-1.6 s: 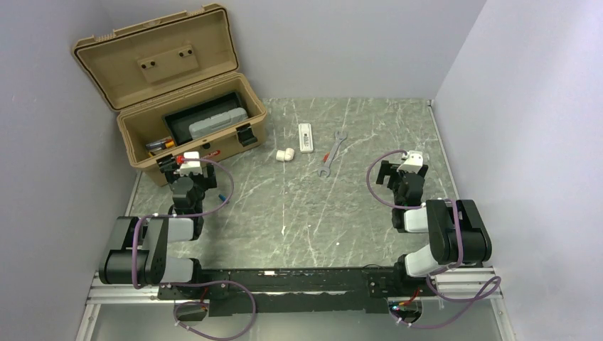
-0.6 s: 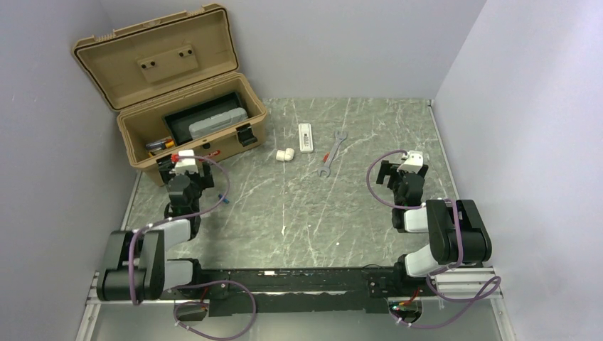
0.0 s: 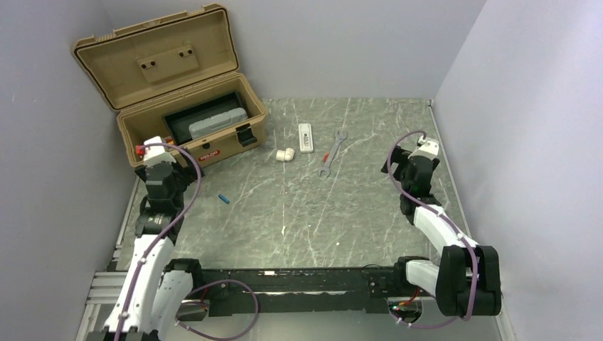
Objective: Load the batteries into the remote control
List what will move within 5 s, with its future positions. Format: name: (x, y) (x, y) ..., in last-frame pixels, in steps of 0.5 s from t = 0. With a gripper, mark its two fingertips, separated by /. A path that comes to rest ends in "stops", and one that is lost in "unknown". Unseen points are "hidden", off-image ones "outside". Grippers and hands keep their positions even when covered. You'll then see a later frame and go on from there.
white remote control: (305, 138) (305, 138) (305, 138) (305, 138) hidden hidden (303, 145) (316, 167) (311, 176) (299, 176) (289, 178)
white battery cover: (305, 131) (305, 131) (305, 131) hidden hidden hidden hidden (322, 177) (316, 184) (305, 186) (295, 187)
robot's left gripper: (163, 171)/(192, 159) (148, 178)/(179, 166) (158, 183)/(189, 173) (161, 182)/(192, 173) (164, 181)/(194, 173) (165, 181)/(195, 173) (167, 182)/(197, 174) (187, 171)/(216, 168) (243, 180)/(261, 184) (260, 165)/(274, 169) (269, 160)/(281, 163)
robot's right gripper: (389, 158)/(415, 166) (374, 155)/(398, 165) (305, 133)/(329, 135) (301, 146)/(322, 146) (304, 147)/(319, 146) (304, 148)/(316, 147) (304, 149)/(317, 146) (321, 181)/(334, 181) (314, 190)/(320, 193) (305, 190)/(307, 193) (298, 194)/(300, 196)

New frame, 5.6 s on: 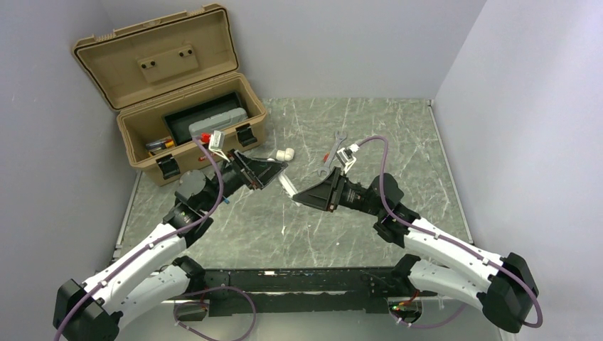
white remote control: (286, 183) (285, 173) (284, 176) (284, 180) (281, 186) (280, 192) (281, 194) (280, 194) (278, 191) (279, 187) (282, 182)
white battery cover: (292, 191) (292, 184) (290, 186) (290, 191) (286, 197) (286, 203) (286, 206) (286, 205) (284, 202) (285, 197) (287, 192)
robot's left gripper: (276, 160)/(285, 162) (280, 162)/(285, 164) (281, 164)/(285, 165) (281, 168)/(286, 169) (272, 178)/(282, 176) (279, 180)/(285, 182) (282, 179)/(284, 190) (281, 178)/(283, 188) (279, 176)/(281, 186) (271, 171)/(280, 182) (256, 176)/(274, 171)
robot's right gripper: (293, 197)/(294, 198) (295, 191)/(297, 192) (292, 191)/(294, 192) (292, 187)/(301, 185) (285, 199)/(300, 190) (285, 200)/(300, 189) (284, 207)/(294, 194) (283, 210)/(288, 200) (281, 211)/(285, 203) (284, 205)/(291, 198) (286, 203)/(298, 195)

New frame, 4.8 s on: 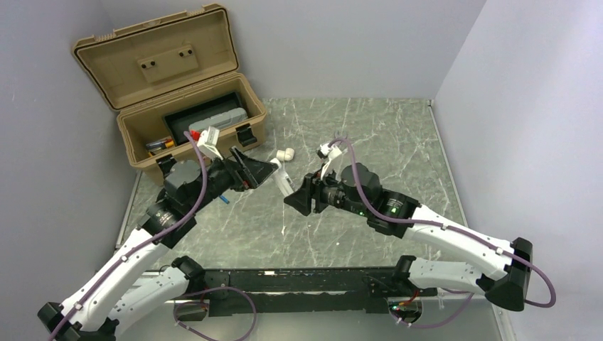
white remote control: (284, 180) (278, 186) (273, 189) (270, 190) (271, 191) (278, 199) (284, 201) (281, 207) (279, 219) (279, 233) (283, 236)
white battery cover: (288, 190) (284, 195) (279, 199) (275, 200) (274, 200) (283, 212) (288, 214) (286, 221) (283, 233) (283, 246) (287, 249)
robot's left gripper: (259, 166)/(275, 164) (254, 180)/(272, 173) (259, 181)/(272, 176) (265, 178)/(270, 175) (268, 178)/(273, 177) (275, 184)/(279, 184) (284, 185)/(286, 187) (284, 189)/(285, 192) (281, 205)/(282, 207) (279, 218)/(281, 218) (285, 220)/(285, 220)
robot's right gripper: (286, 199)/(297, 191) (281, 206)/(294, 197) (276, 205)/(289, 196) (274, 206)/(286, 197) (271, 207)/(289, 194) (289, 203)/(304, 191) (298, 211)/(312, 196) (298, 219)/(312, 202) (314, 225)/(324, 210) (309, 237)/(313, 220) (304, 230)/(305, 222)

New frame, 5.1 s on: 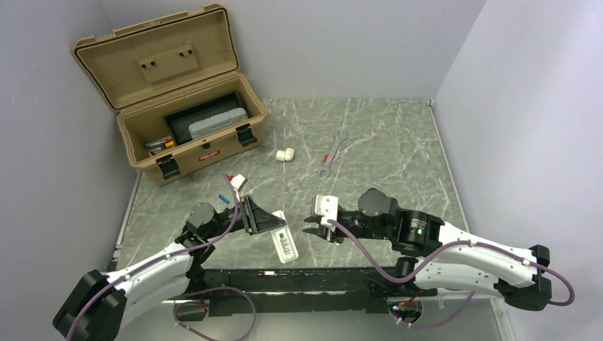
robot's right gripper: (303, 230)/(304, 221) (300, 242)/(299, 229) (297, 251)/(294, 242) (290, 256)/(287, 248) (286, 255)/(283, 247) stops

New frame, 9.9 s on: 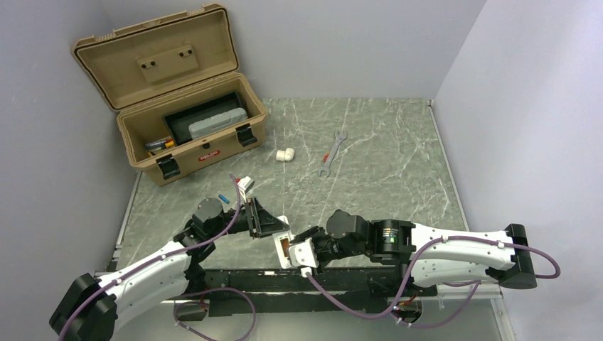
white remote control: (285, 242) (282, 245) (279, 247) (277, 249) stops
white battery cover: hidden hidden (311, 264) (310, 264) (310, 265) (310, 265) (310, 265) (308, 266) (306, 271) (304, 276) (303, 277)
robot's left gripper: (287, 227)/(288, 226) (287, 228)/(288, 227) (281, 233)/(283, 232) stops
robot's right gripper: (295, 259)/(290, 243) (295, 258)/(291, 241) (305, 231)/(314, 220) (317, 246)/(326, 242) (314, 256)/(319, 253) (316, 256)/(321, 253) (316, 256)/(319, 254) (317, 256)/(317, 255) (314, 260)/(314, 259) (310, 267)/(311, 265) (307, 266)/(314, 260)

